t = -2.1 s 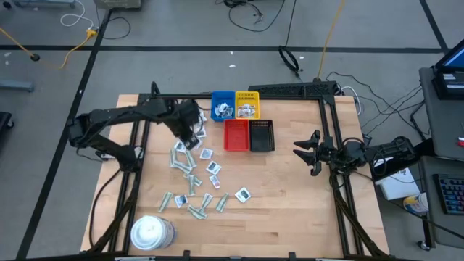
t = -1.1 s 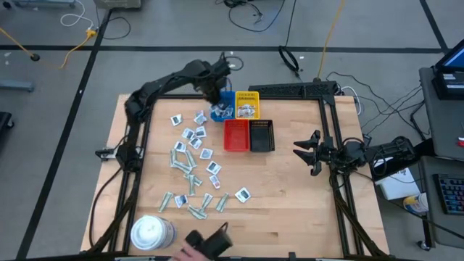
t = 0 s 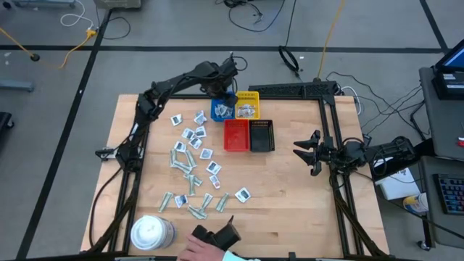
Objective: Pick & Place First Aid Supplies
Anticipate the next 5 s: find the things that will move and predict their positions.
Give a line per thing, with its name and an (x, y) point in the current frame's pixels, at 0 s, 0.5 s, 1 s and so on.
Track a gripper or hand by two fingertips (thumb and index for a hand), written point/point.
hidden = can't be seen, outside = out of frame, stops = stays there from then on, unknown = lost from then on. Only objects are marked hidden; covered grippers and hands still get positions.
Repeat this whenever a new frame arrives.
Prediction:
robot's left gripper: (218, 99)/(227, 104) (207, 103)/(215, 108) (206, 128)/(214, 134) (194, 158)/(203, 164) (180, 181)/(189, 188) (178, 195)/(187, 202) (177, 196)/(186, 202) (178, 196)/(185, 203) (182, 201)/(182, 201) (187, 196)/(187, 197) (188, 189)/(188, 190)

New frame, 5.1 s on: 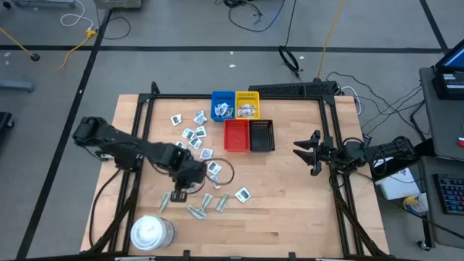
human hand: outside outside outside (197, 254)/(176, 243) (216, 238)/(193, 226) (217, 237)/(194, 225) (215, 236)/(191, 225) (223, 257)/(200, 253) outside outside outside
robot's left gripper: (190, 186)/(190, 186) (197, 150)/(197, 150) (195, 124)/(195, 124) (212, 103)/(212, 103) (219, 104)/(219, 104) (222, 101)/(227, 105) (220, 99)/(227, 108) (224, 113)/(224, 123) (231, 131)/(225, 142) (225, 160)/(215, 169) (223, 174)/(212, 182)

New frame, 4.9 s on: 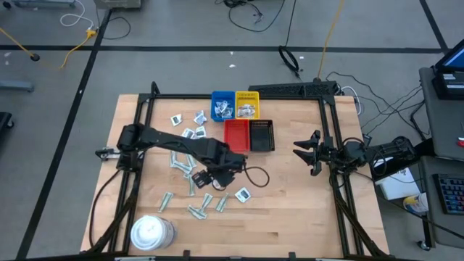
small red and white sachet: (215, 181) hidden hidden hidden hidden hidden hidden hidden (243, 108) stops
human hand: outside outside outside outside outside outside outside (219, 260)/(201, 246) (228, 255)/(208, 241) (231, 254)/(210, 241) (223, 258)/(201, 248)
robot's left gripper: (222, 171)/(211, 179) (218, 179)/(208, 187) (216, 180)/(208, 187) (212, 186)/(211, 186) (215, 176)/(215, 176) (217, 151)/(217, 151) (225, 128)/(225, 128) (239, 107)/(239, 107) (245, 104)/(245, 104) (246, 107)/(247, 109) (241, 101)/(248, 106)

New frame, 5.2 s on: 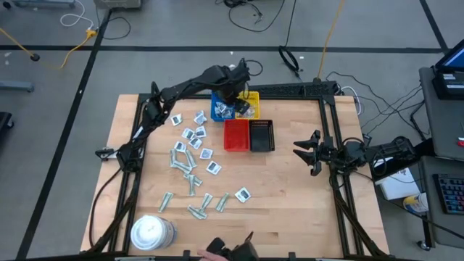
white square wipe packet: (213, 167) (213, 167) (213, 167) (213, 167) (213, 167) (213, 167) (213, 167) hidden hidden (242, 161) (244, 146)
robot's left gripper: (232, 104)/(240, 110) (225, 120)/(230, 129) (239, 157)/(237, 168) (239, 168)/(238, 180) (223, 163)/(221, 174) (212, 163)/(209, 174) (215, 166)/(211, 175) (214, 169)/(214, 169) (233, 171)/(233, 171) (243, 159)/(243, 159) (245, 146)/(245, 146)
robot's right gripper: (293, 151)/(293, 144) (293, 151)/(293, 144) (293, 151)/(293, 144) (293, 151)/(293, 144) (293, 151)/(293, 144) (293, 151)/(293, 144) (293, 151)/(293, 144) (293, 151)/(293, 144) (292, 151)/(294, 144) (305, 133)/(305, 128) (306, 124)/(306, 122)

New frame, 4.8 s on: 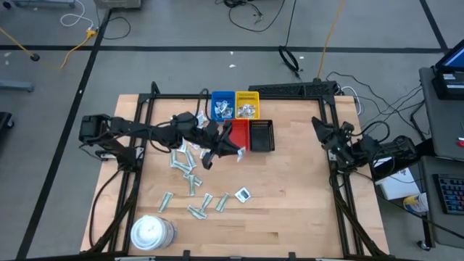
white square wipe packet: (241, 153) (248, 136) (249, 139) (251, 142) (251, 143) (252, 140) (254, 134) (255, 136) (259, 134) (261, 132) (262, 132)
robot's left gripper: (242, 152)/(242, 152) (250, 134)/(250, 134) (251, 137)/(251, 137) (252, 141)/(252, 141) (253, 142)/(253, 142) (245, 138)/(244, 142) (226, 147)/(226, 152) (224, 149)/(223, 154) (223, 150)/(222, 155) (214, 144)/(213, 150) (205, 135)/(205, 143)
robot's right gripper: (311, 121)/(311, 119) (289, 128)/(290, 123) (257, 136)/(257, 128) (253, 145)/(250, 138) (252, 144)/(252, 143) (249, 141)/(249, 141) (253, 130)/(253, 130) (257, 134)/(257, 134) (260, 135)/(261, 133) (257, 124)/(261, 116) (258, 107)/(263, 100)

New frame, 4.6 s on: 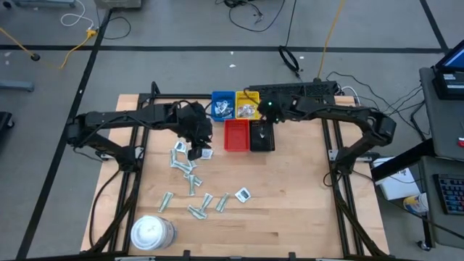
white square wipe packet: (207, 154) hidden hidden hidden hidden (221, 133) (226, 125) (230, 128) (234, 130) (247, 134) (258, 140)
robot's left gripper: (212, 141)/(212, 147) (204, 138)/(203, 147) (204, 151)/(204, 158) (205, 157)/(205, 159) (218, 149)/(218, 150) (219, 136)/(219, 136) (227, 127)/(227, 127) (231, 130)/(231, 130) (230, 130)/(230, 130) (217, 136)/(218, 143) (207, 138)/(209, 144)
robot's right gripper: (257, 121)/(261, 113) (259, 106)/(264, 98) (260, 105)/(265, 97) (260, 105)/(265, 97) (259, 105)/(264, 97) (252, 109)/(255, 100) (241, 117)/(241, 108) (230, 128)/(229, 119) (230, 126)/(230, 126) (251, 127)/(251, 127) (261, 134)/(261, 133)

